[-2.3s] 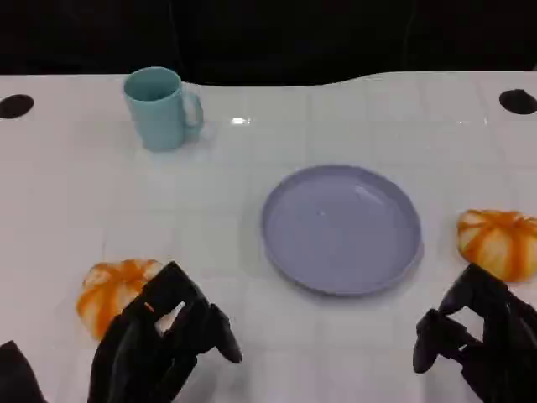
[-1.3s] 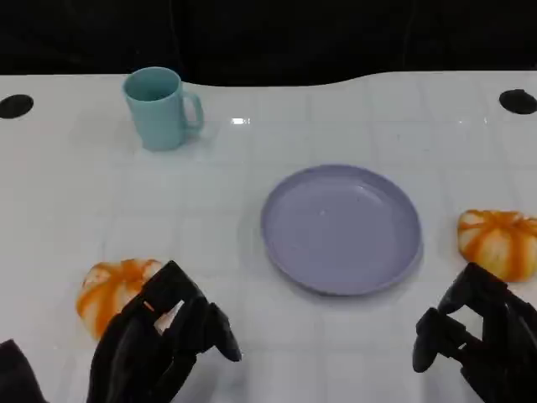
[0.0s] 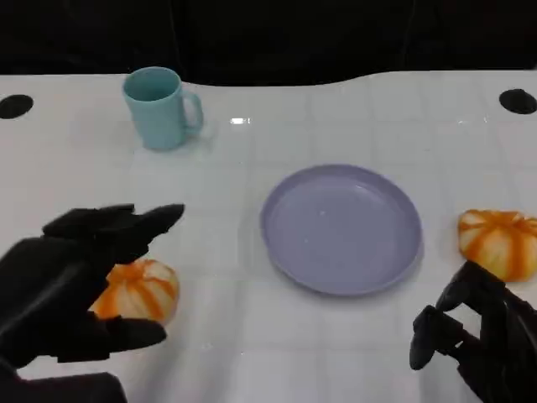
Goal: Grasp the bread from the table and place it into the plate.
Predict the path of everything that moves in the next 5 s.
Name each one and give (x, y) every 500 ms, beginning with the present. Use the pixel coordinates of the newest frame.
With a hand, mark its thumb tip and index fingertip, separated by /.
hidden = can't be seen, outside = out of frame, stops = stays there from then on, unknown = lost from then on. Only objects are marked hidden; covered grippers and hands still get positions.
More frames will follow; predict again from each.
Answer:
orange-striped bread roll: (127, 299) (127, 299) (127, 299) (127, 299) (128, 299) (131, 298) (135, 291) (142, 262) (161, 226) (211, 199) (259, 189)
left black robot hand: (163, 334)/(182, 208) (142, 338)/(171, 217) (131, 341)/(169, 233) (123, 340)/(160, 248) (123, 336)/(156, 262) (129, 327)/(155, 267) (138, 314)/(155, 265) (153, 288)/(158, 245) (166, 252)/(175, 209) (214, 224)/(224, 182) (263, 216)/(273, 173)

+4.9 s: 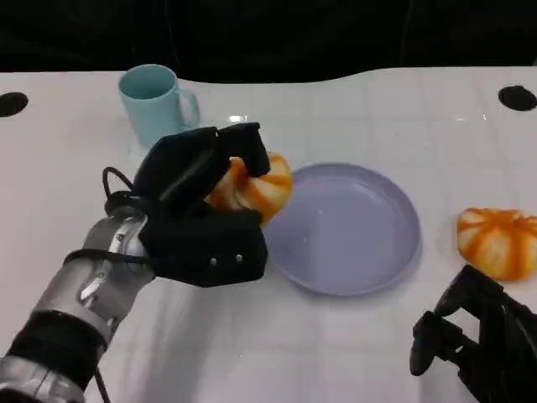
orange-striped bread roll: (248, 189) (300, 188) (323, 189) (324, 205) (319, 233) (318, 237) stops
left black robot hand: (253, 217)/(261, 173) (301, 214)/(314, 172) (321, 214)/(337, 173) (321, 226)/(344, 179) (322, 240)/(358, 165) (322, 245)/(352, 164) (298, 254)/(322, 170) (277, 284)/(282, 211) (258, 320)/(242, 261) (242, 348)/(208, 302) (234, 348)/(201, 303)
right black robot hand: (415, 372)/(438, 314) (413, 373)/(436, 315) (412, 372)/(435, 314) (406, 372)/(428, 314) (405, 377)/(428, 317) (410, 378)/(434, 319) (412, 380)/(437, 319) (414, 381)/(438, 319) (416, 381)/(440, 320) (418, 380)/(441, 319) (416, 376)/(440, 316)

